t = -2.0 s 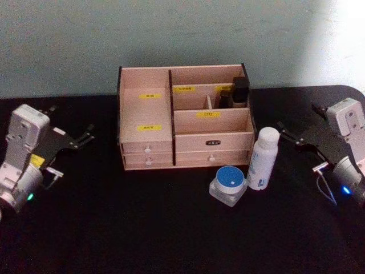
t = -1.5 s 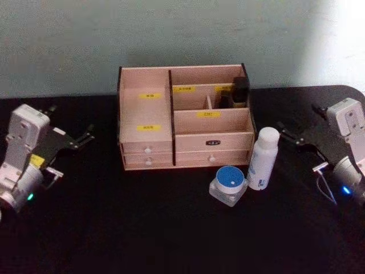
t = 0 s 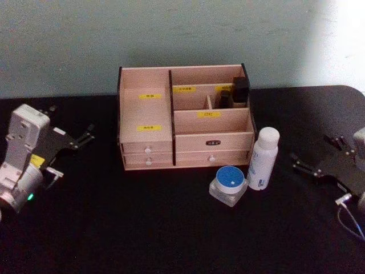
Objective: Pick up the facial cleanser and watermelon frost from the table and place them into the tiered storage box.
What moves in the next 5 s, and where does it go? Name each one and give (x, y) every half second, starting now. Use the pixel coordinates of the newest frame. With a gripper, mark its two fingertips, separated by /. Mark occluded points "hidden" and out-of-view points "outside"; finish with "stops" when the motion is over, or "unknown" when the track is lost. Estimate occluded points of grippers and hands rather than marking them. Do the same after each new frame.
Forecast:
white bottle: (263, 159) (263, 159) (263, 159) (263, 159) (263, 159) (263, 159) (263, 159) (265, 156) (268, 138) (255, 108) (229, 81)
robot's right gripper: (294, 155)/(326, 135) (280, 175)/(309, 153) (261, 174)/(290, 154) (251, 166)/(280, 147) (247, 160)/(276, 144) (247, 160)/(276, 143) (252, 156)/(270, 146) (254, 155)/(271, 145) (262, 138)/(279, 126) (245, 103)/(263, 91) (217, 76)/(234, 65)

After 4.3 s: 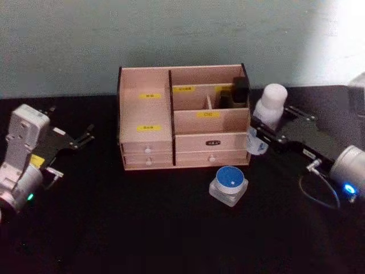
white bottle: (266, 120) (238, 89) (217, 76) (206, 73) (201, 77) (198, 82) (197, 88) (198, 93) stops
robot's right gripper: (254, 116)/(272, 105) (227, 85)/(245, 73) (206, 73)/(223, 62) (195, 69)/(212, 59) (190, 70)/(206, 60) (187, 77)/(204, 67) (188, 87)/(204, 78) (189, 90)/(205, 81) (187, 91)/(207, 79) (184, 93)/(211, 78) (192, 92)/(219, 76)

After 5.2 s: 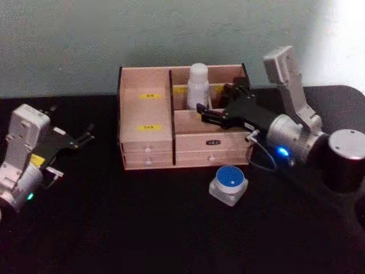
clear jar with blue lid: (229, 186) (229, 186) (229, 186) (229, 186) (229, 186) (229, 186) (229, 186) (229, 186) (229, 186) (228, 181) (226, 174)
robot's right gripper: (200, 106)/(226, 87) (220, 146)/(245, 123) (229, 173)/(252, 149) (228, 187)/(249, 162) (227, 189)/(248, 163) (226, 187)/(247, 162) (223, 188)/(243, 163) (222, 190)/(243, 165) (222, 190)/(243, 166) (225, 186)/(240, 169) (224, 186)/(239, 169)

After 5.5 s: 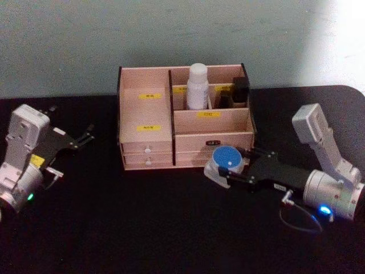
clear jar with blue lid: (225, 167) (210, 130) (185, 105) (163, 90) (151, 90) (150, 95) (150, 99) (149, 103) stops
robot's right gripper: (221, 167)/(237, 149) (207, 128)/(223, 110) (179, 103)/(196, 86) (156, 88)/(173, 72) (145, 89)/(161, 74) (143, 95)/(159, 80) (144, 99)/(159, 85) (143, 101)/(161, 84) (141, 103)/(163, 83) (142, 95)/(164, 74) (159, 71)/(185, 50)

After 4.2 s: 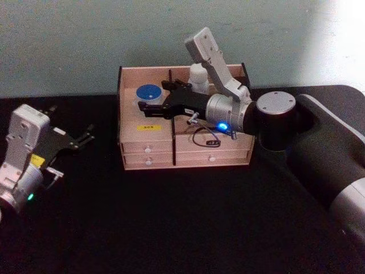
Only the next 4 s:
robot's right gripper: (141, 103)/(163, 83) (144, 88)/(168, 67) (181, 58)/(209, 40) (241, 54)/(273, 42) (273, 86)/(306, 76) (274, 112)/(306, 102) (271, 118)/(302, 108) stops

